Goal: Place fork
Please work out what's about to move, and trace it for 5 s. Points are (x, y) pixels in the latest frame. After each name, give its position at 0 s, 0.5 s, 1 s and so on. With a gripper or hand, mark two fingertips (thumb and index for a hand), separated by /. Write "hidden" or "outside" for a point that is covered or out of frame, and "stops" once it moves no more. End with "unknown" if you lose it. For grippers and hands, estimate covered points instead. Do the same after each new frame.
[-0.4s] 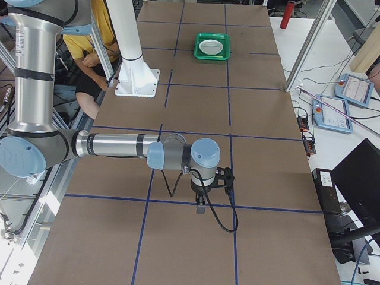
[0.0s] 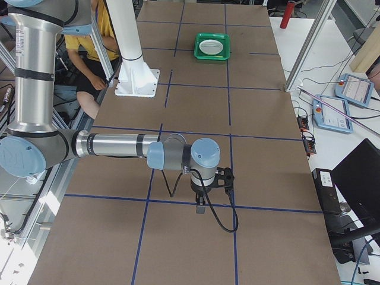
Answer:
white plastic fork: (211, 46) (211, 46) (211, 46) (211, 46) (211, 46) (211, 46) (211, 46) (211, 46) (212, 46) (213, 44) (217, 38)
right gripper: outside outside (220, 7)/(220, 5) (218, 19)/(218, 17) (215, 37)/(215, 35) (212, 44)/(212, 43) (212, 46)/(212, 45) (211, 47)/(211, 45) (211, 46)/(211, 45) (212, 44)/(212, 43) (215, 39)/(215, 38)
human hand on the left: (105, 83)/(103, 89) outside outside outside outside outside outside outside (101, 72)/(100, 77) stops

